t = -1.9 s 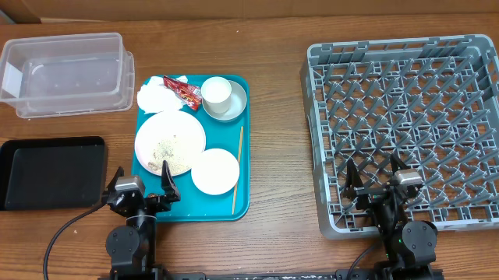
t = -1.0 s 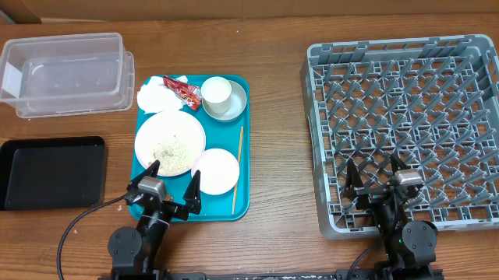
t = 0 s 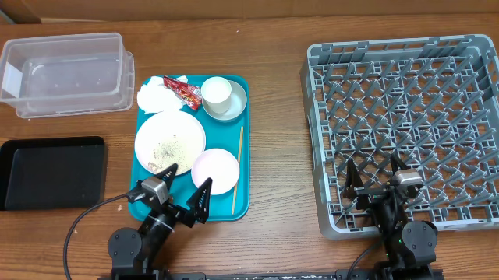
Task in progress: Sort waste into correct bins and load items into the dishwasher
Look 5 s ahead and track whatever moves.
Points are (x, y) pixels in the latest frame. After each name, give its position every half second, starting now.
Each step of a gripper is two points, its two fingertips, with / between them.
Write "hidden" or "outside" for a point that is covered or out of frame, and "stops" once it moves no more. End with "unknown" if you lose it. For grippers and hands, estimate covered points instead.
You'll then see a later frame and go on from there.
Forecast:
large white plate: (170, 143) (170, 143) (170, 143) (170, 143) (170, 143) (170, 143) (170, 143) (170, 143) (170, 144) (167, 149) (163, 162)
rice leftovers: (170, 152) (170, 152) (170, 152) (170, 152) (170, 152) (170, 152) (170, 152) (170, 152) (171, 155) (171, 161) (170, 173)
robot's left gripper: (178, 165)/(210, 179) (192, 166)/(217, 192) (170, 155)/(204, 158) (157, 145)/(198, 136) (172, 147)/(209, 135) (186, 138)/(211, 129) (187, 149)/(211, 143) (191, 145)/(210, 140) (195, 150)/(211, 145) (200, 152)/(205, 150) (201, 153)/(201, 153)

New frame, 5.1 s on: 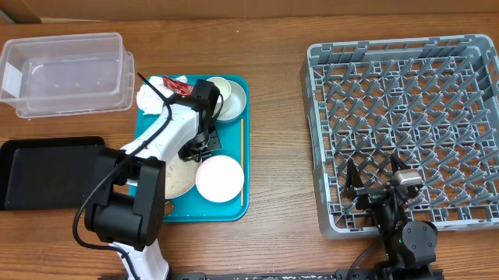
large white plate: (162, 165) (160, 154) (147, 124) (115, 131) (83, 138) (61, 142) (56, 143) (52, 136) (51, 130) (64, 130) (77, 130)
rice leftovers: (170, 176) (168, 164) (158, 138) (125, 147) (92, 156) (71, 166) (68, 175) (66, 176) stops
robot's left gripper: (200, 154)/(200, 154) (194, 138)/(194, 138) (182, 108)/(182, 108) (125, 103)/(125, 103) (84, 102)/(85, 102) (73, 113)/(73, 113) (53, 116)/(53, 116) (37, 111)/(37, 111) (32, 115)/(32, 115) (31, 119)/(31, 118) (37, 119)/(37, 119)

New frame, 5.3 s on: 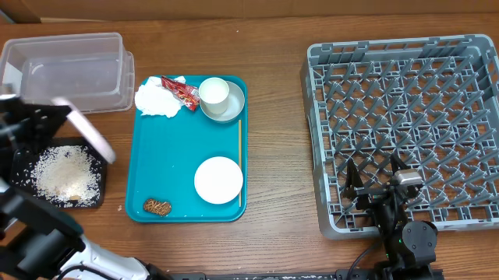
large white plate: (84, 130) (129, 122) (181, 142) (173, 148) (169, 153) stops
red wrapper: (182, 92) (182, 92) hidden hidden (182, 92) (182, 92) (182, 92) (182, 92) (183, 91) (186, 90) (173, 79)
robot's left gripper: (70, 109)/(70, 108) (139, 104)/(140, 104) (209, 130)/(209, 130) (203, 133)/(203, 133) (196, 145)/(209, 144) (187, 125)/(217, 121) (151, 88)/(181, 64) (163, 95)/(186, 68) (179, 104)/(195, 83) (191, 91)/(191, 91) (179, 82)/(180, 82)

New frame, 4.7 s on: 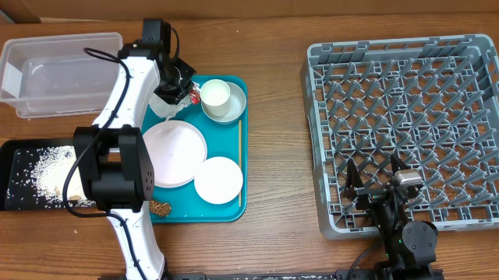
red wrapper: (186, 89) (165, 73) (131, 58) (110, 60) (90, 62) (90, 67) stops
crumpled white napkin: (162, 97) (159, 88) (109, 78) (91, 80) (74, 83) (65, 86) stops
robot's left gripper: (190, 89)/(190, 89) (162, 71)/(163, 71) (126, 54)/(126, 54) (75, 30)/(75, 30) (70, 62)/(73, 57) (74, 65)/(93, 32) (131, 71)/(160, 42) (149, 93)/(174, 65) (161, 106)/(184, 82) (174, 107)/(191, 89) (181, 101)/(181, 101)

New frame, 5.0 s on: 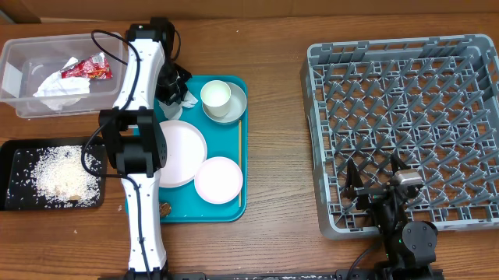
crumpled white napkin: (176, 101) (161, 53) hidden (88, 78) (92, 88) stops
robot's left gripper: (181, 101)/(181, 101) (157, 46)/(157, 46) (82, 37)/(83, 36) (55, 74)/(79, 45) (49, 66)/(80, 34) (39, 59)/(82, 26) (79, 193)/(126, 165) (97, 254)/(142, 228) (94, 242)/(141, 218) (131, 164)/(178, 171) (127, 162)/(170, 160)

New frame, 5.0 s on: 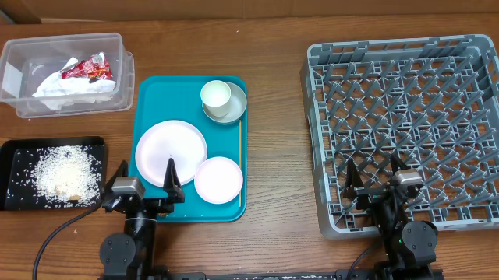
robot's right gripper: (351, 160)/(392, 155) (351, 160)/(392, 155) (351, 160)/(392, 155) (351, 160)/(392, 155) (327, 183)/(351, 157) (347, 192)/(357, 159) (316, 125)/(338, 108) (232, 152)/(269, 136) (217, 169)/(251, 154) (223, 174)/(249, 164) (229, 175)/(246, 171)

